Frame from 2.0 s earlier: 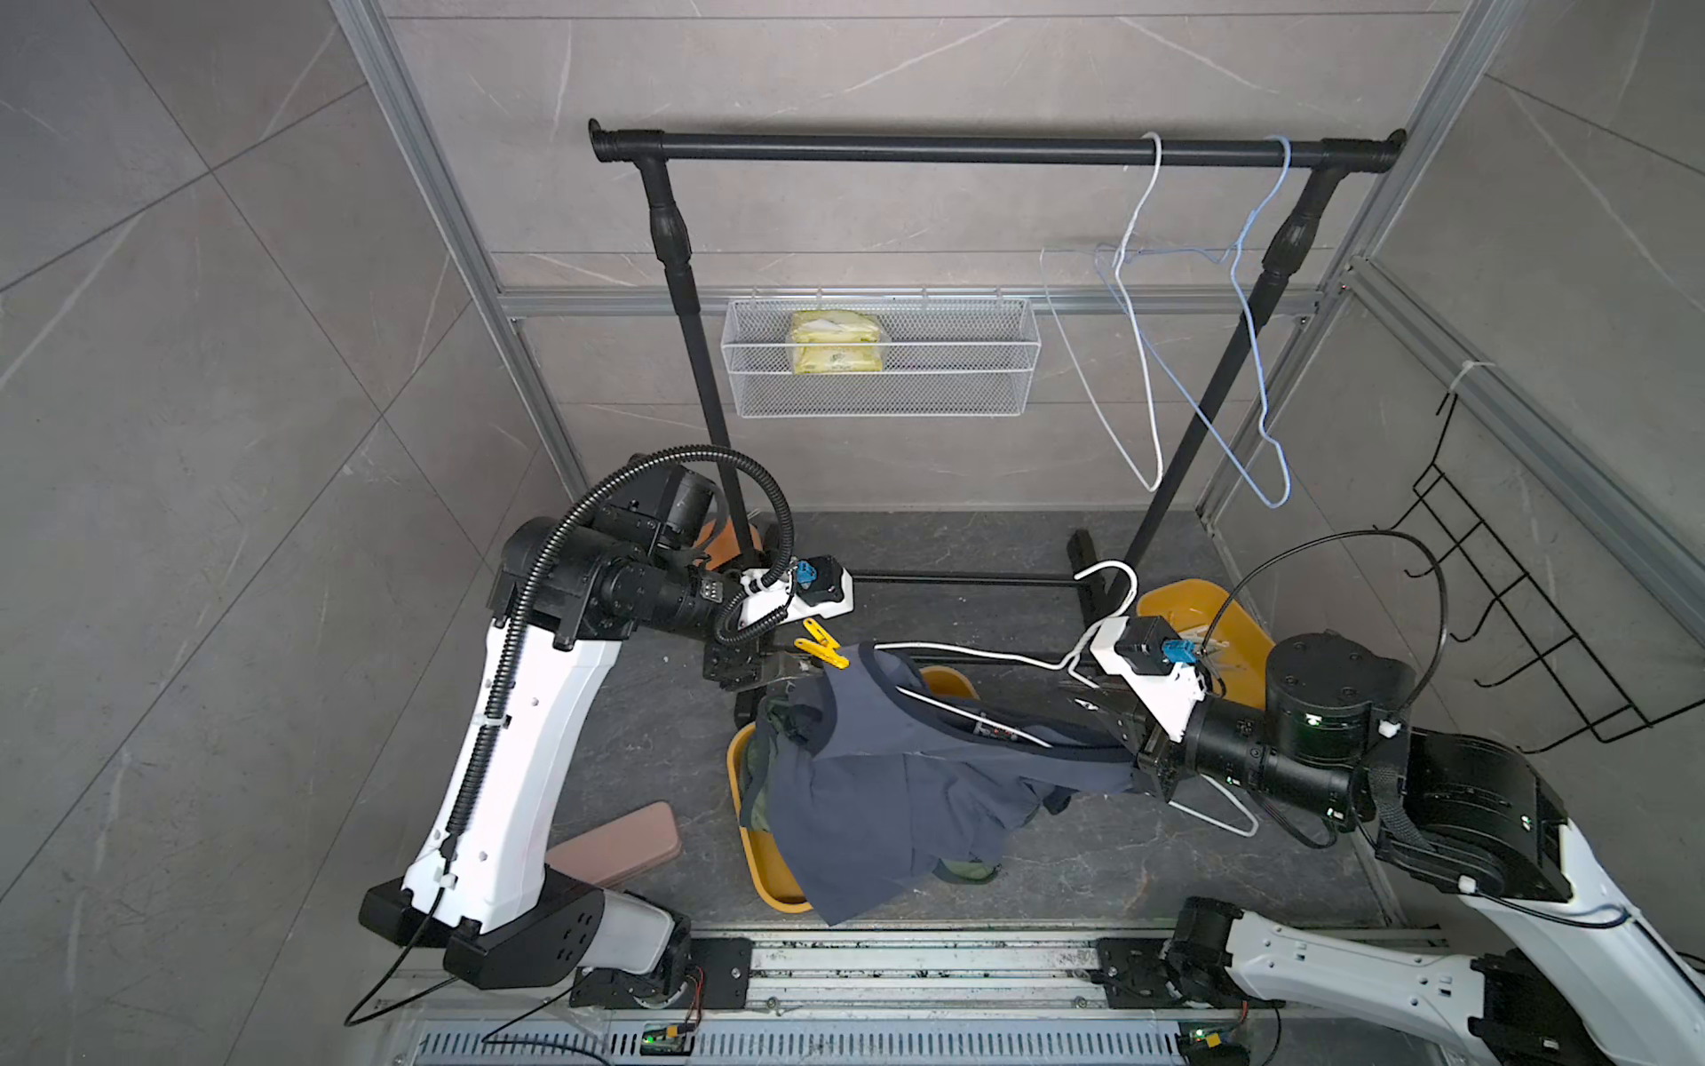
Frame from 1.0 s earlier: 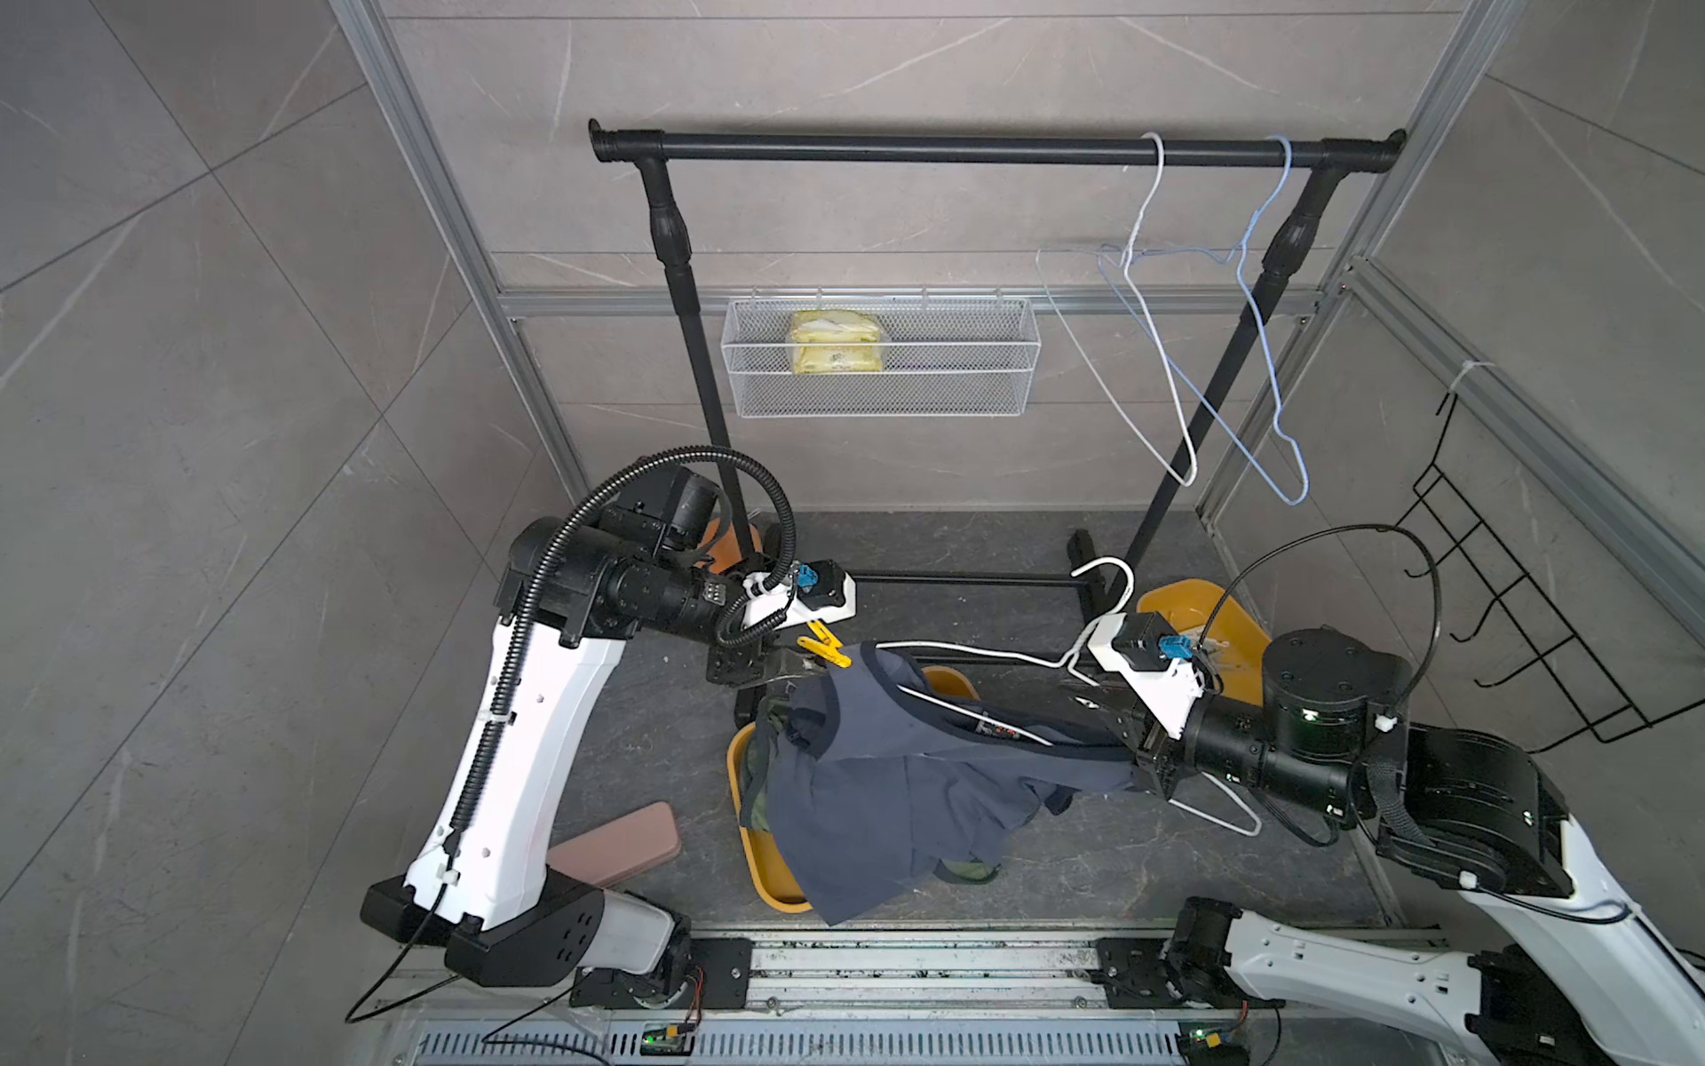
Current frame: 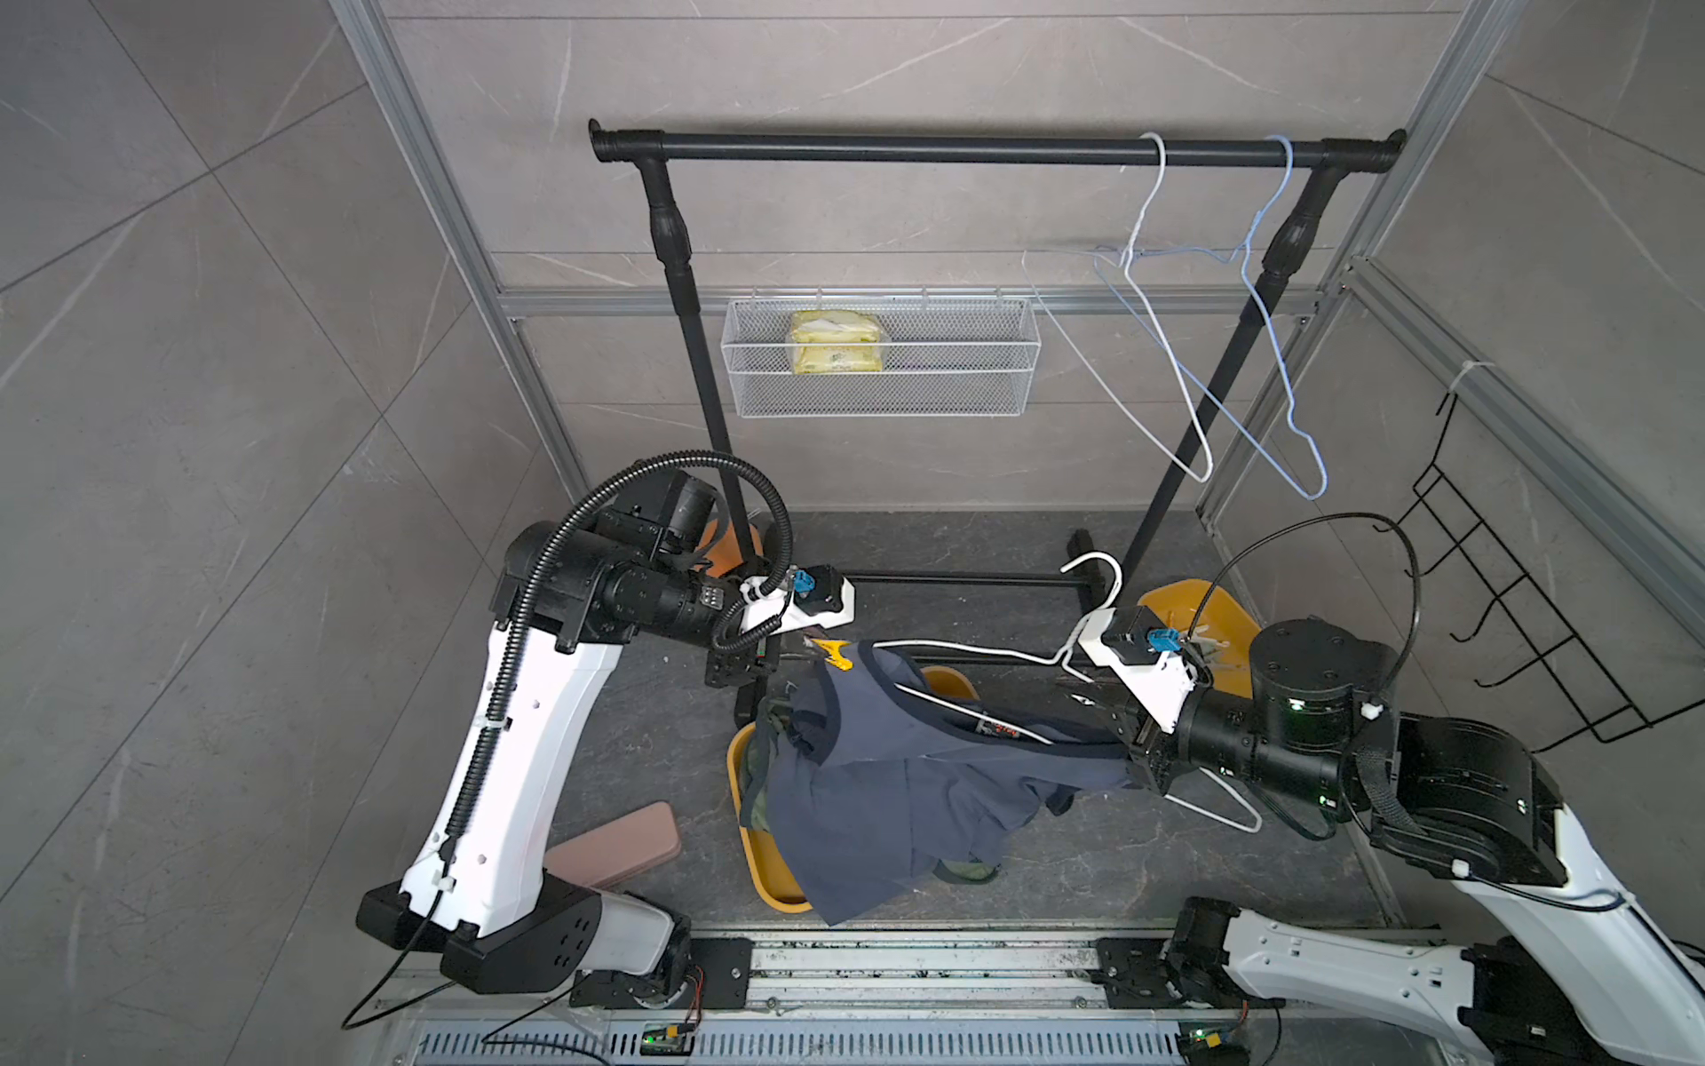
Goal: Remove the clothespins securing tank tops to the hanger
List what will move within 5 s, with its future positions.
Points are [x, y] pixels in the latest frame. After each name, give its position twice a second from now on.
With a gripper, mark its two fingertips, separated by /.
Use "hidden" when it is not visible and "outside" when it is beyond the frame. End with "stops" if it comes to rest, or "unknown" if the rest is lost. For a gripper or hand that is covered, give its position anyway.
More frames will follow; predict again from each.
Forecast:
yellow clothespin: [828, 650] [813, 648] [829, 668] [845, 674] [875, 661] [890, 656] [890, 650] [884, 640] [882, 632] [907, 650] [986, 655]
white wire hanger: [1055, 696] [1002, 693] [928, 736] [888, 757] stops
blue-grey tank top: [911, 778] [906, 784] [882, 792] stops
robot's left gripper: [823, 646]/[823, 651] [802, 642]/[802, 649] [807, 678]/[807, 684] [827, 665]/[828, 671] [854, 650]/[854, 655] [872, 644]/[872, 648] [874, 640]/[874, 645] [877, 636]/[877, 640] [878, 620]/[876, 664] [856, 588]/[871, 649] [776, 545]/[822, 584]
robot's right gripper: [1059, 683]/[1060, 683] [1010, 681]/[1011, 680] [878, 734]/[878, 734] [877, 732]/[890, 720] [937, 695]/[947, 672] [920, 675]/[923, 645] [895, 666]/[897, 639] [888, 660]/[889, 646] [888, 651]/[889, 646] [909, 671]/[910, 665] [985, 670]/[989, 669]

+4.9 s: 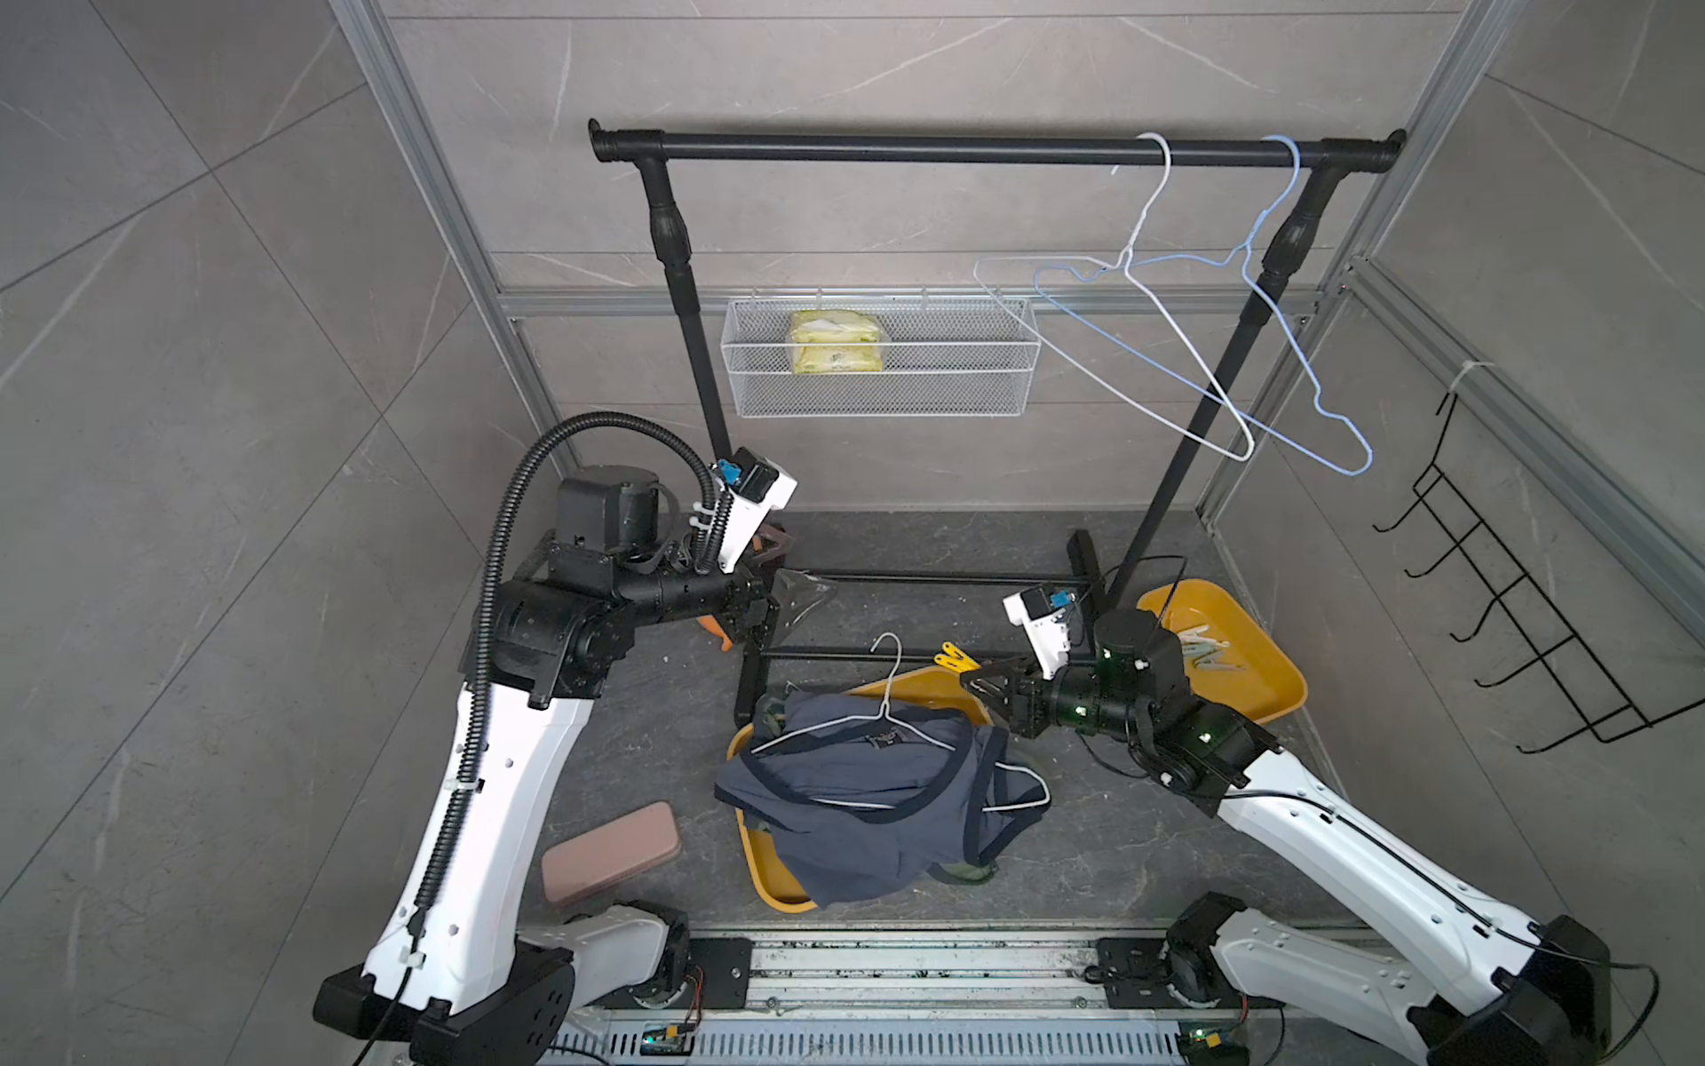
yellow clothespin: [959, 661] [1092, 632] hidden [1180, 642] stops
robot's left gripper: [790, 543]/[833, 587] [731, 562]/[783, 589] [745, 581]/[791, 621] [769, 616]/[804, 665] [787, 642]/[810, 701] [788, 636]/[810, 698] [784, 645]/[804, 712] [784, 654]/[803, 722] [785, 662]/[802, 731] [786, 669]/[802, 737] [787, 676]/[803, 744]
robot's right gripper: [964, 677]/[968, 675] [1087, 646]/[1091, 647] [1175, 635]/[1180, 639] [1187, 643]/[1191, 647] [1183, 633]/[1196, 645] [1179, 642]/[1185, 648] [1055, 693]/[1065, 695] [920, 728]/[935, 720] [896, 689]/[917, 685] [878, 683]/[894, 684] [869, 684]/[871, 684]

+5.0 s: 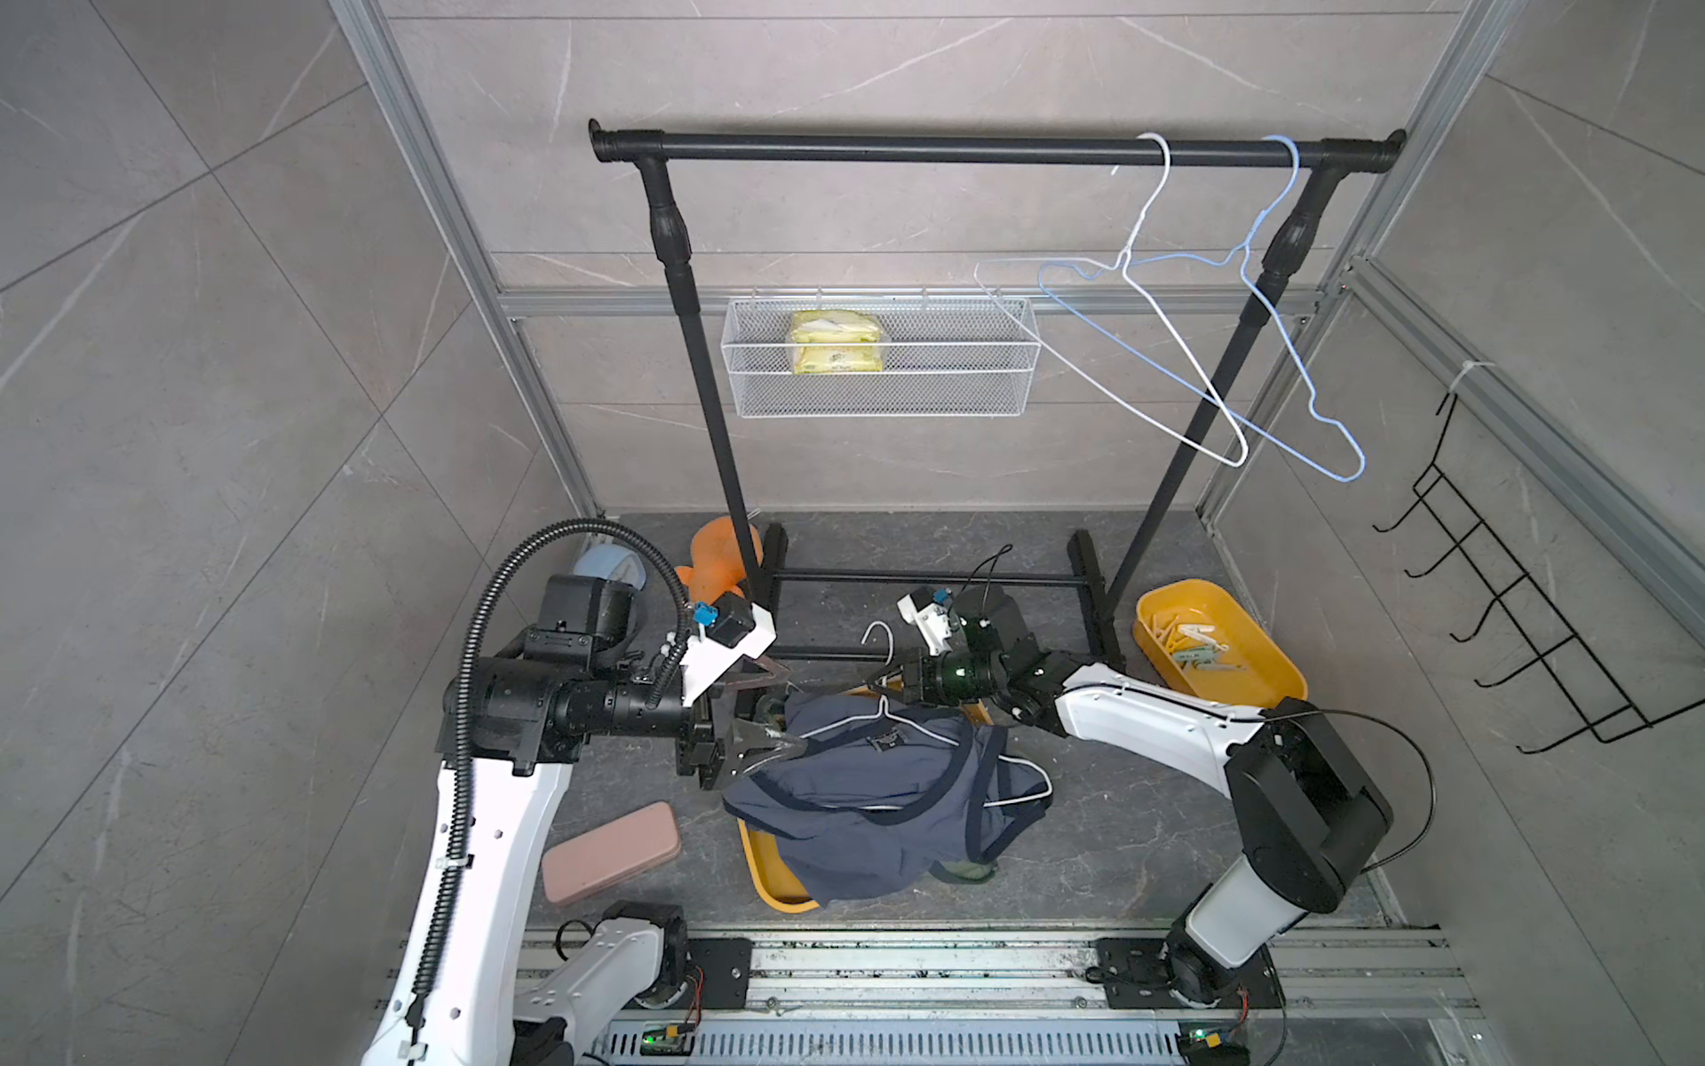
white wire hanger: [887, 746] [898, 714] [935, 674] [952, 673] [964, 674] [967, 674] [966, 668] [973, 667] [975, 651] [917, 622] [851, 592]
robot's left gripper: [787, 676]/[803, 744] [750, 643]/[780, 672] [731, 638]/[772, 667] [761, 688]/[787, 751] [750, 664]/[783, 732] [780, 696]/[788, 728] [781, 716]/[783, 721] [775, 704]/[781, 727] [776, 714]/[777, 716] [787, 712]/[790, 722] [777, 721]/[778, 726]
robot's right gripper: [869, 684]/[871, 684] [881, 642]/[882, 642] [932, 595]/[933, 594] [961, 586]/[962, 585] [963, 595]/[964, 595] [964, 597]/[964, 597] [965, 595]/[966, 594] [971, 591]/[972, 590] [1001, 584]/[1002, 584] [927, 548]/[928, 548] [871, 526]/[872, 526]

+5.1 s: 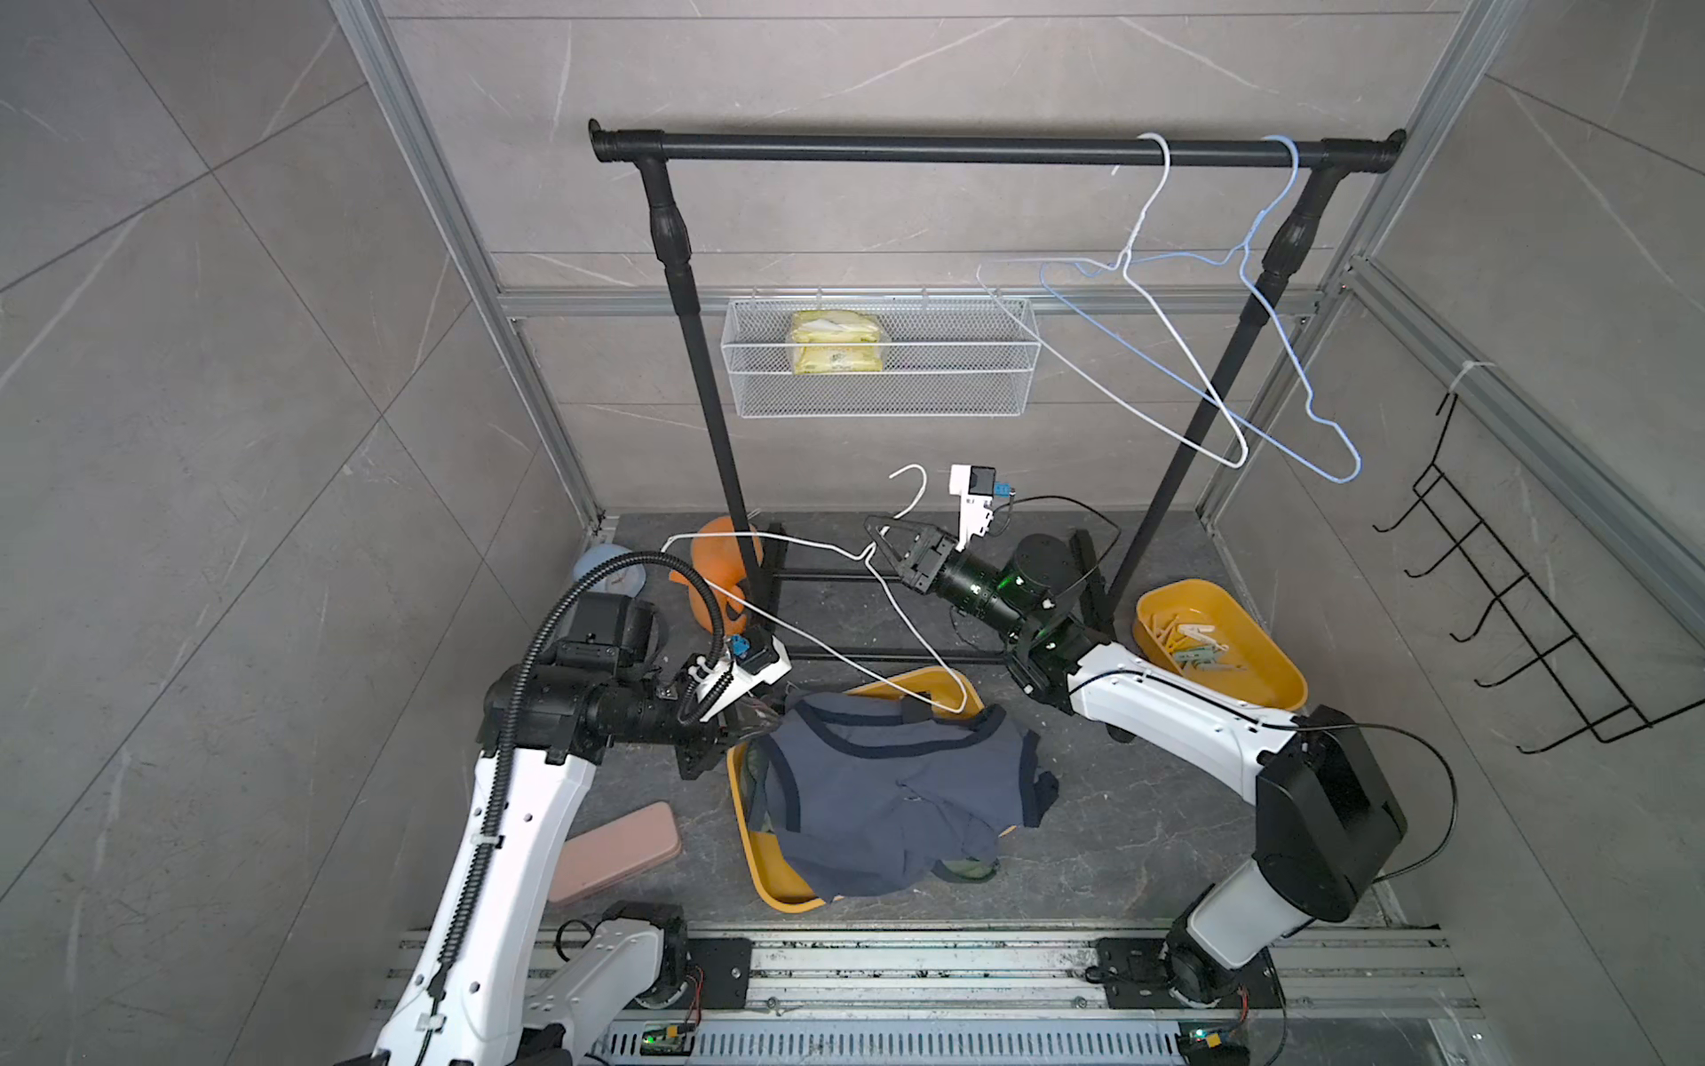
white wire hanger: [839, 586] [863, 602] [928, 664] [934, 681] [909, 684] [901, 689] [891, 698] [899, 682] [935, 626] [943, 432] [986, 373]
robot's left gripper: [774, 716]/[776, 725] [760, 642]/[777, 697] [767, 580]/[792, 657] [801, 615]/[813, 688] [823, 667]/[826, 722] [825, 706]/[825, 709] [809, 712]/[809, 716] [811, 709]/[811, 713] [775, 576]/[810, 661] [721, 579]/[784, 632] [738, 608]/[796, 660]
robot's right gripper: [867, 521]/[867, 521] [886, 524]/[887, 524] [923, 590]/[924, 588] [904, 624]/[905, 622] [868, 623]/[869, 621] [872, 648]/[882, 626] [950, 701]/[964, 667] [954, 726]/[954, 726] [1003, 670]/[1003, 670] [989, 485]/[989, 484] [999, 398]/[999, 398]

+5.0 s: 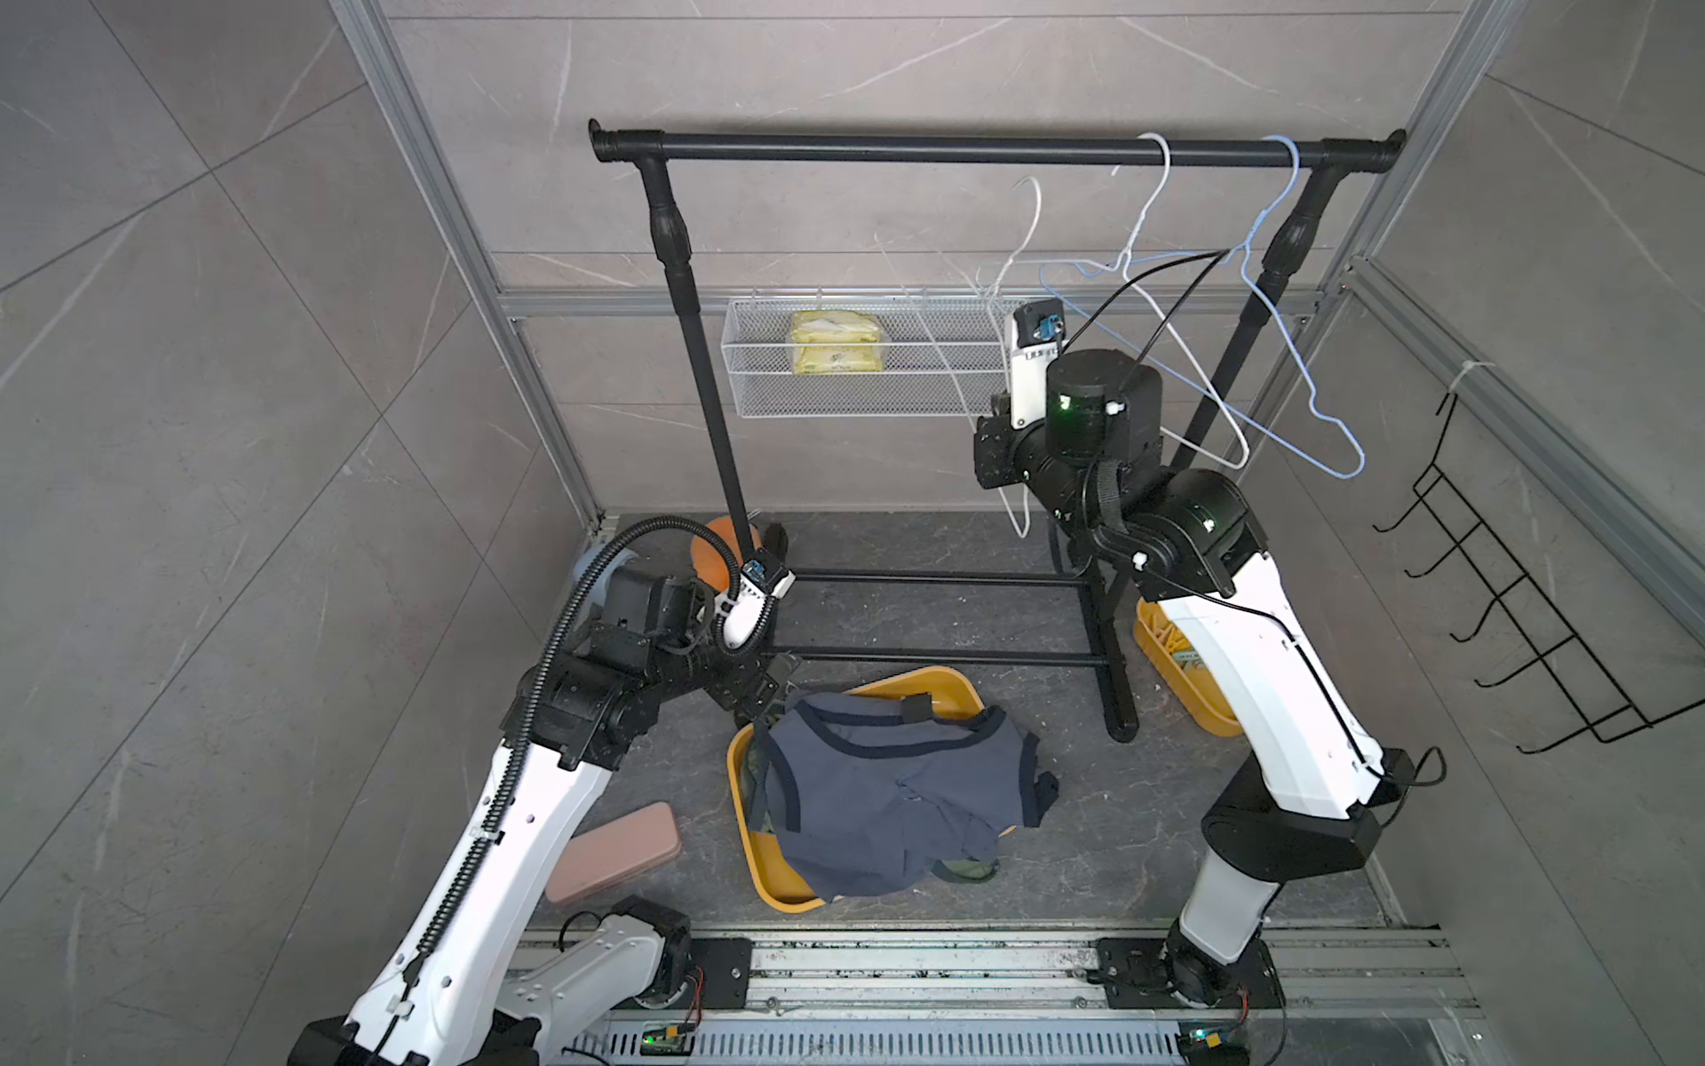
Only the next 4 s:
white wire hanger: [986, 373] [1016, 325] [1035, 298] [1042, 305] [1058, 314] [1073, 324] stops
robot's left gripper: [738, 608]/[796, 660] [770, 603]/[822, 651] [782, 575]/[833, 623] [777, 571]/[830, 620] [649, 533]/[725, 544] [600, 679]/[672, 664] [641, 701]/[700, 691] [640, 681]/[700, 673] [650, 675]/[711, 670]
robot's right gripper: [999, 398]/[999, 398] [1030, 323]/[1031, 323] [1050, 320]/[1051, 320] [1010, 350]/[1044, 347] [1006, 400]/[1081, 386] [1000, 655]/[1058, 644] [1057, 678]/[1126, 674] [1099, 657]/[1167, 665] [1082, 657]/[1147, 660]

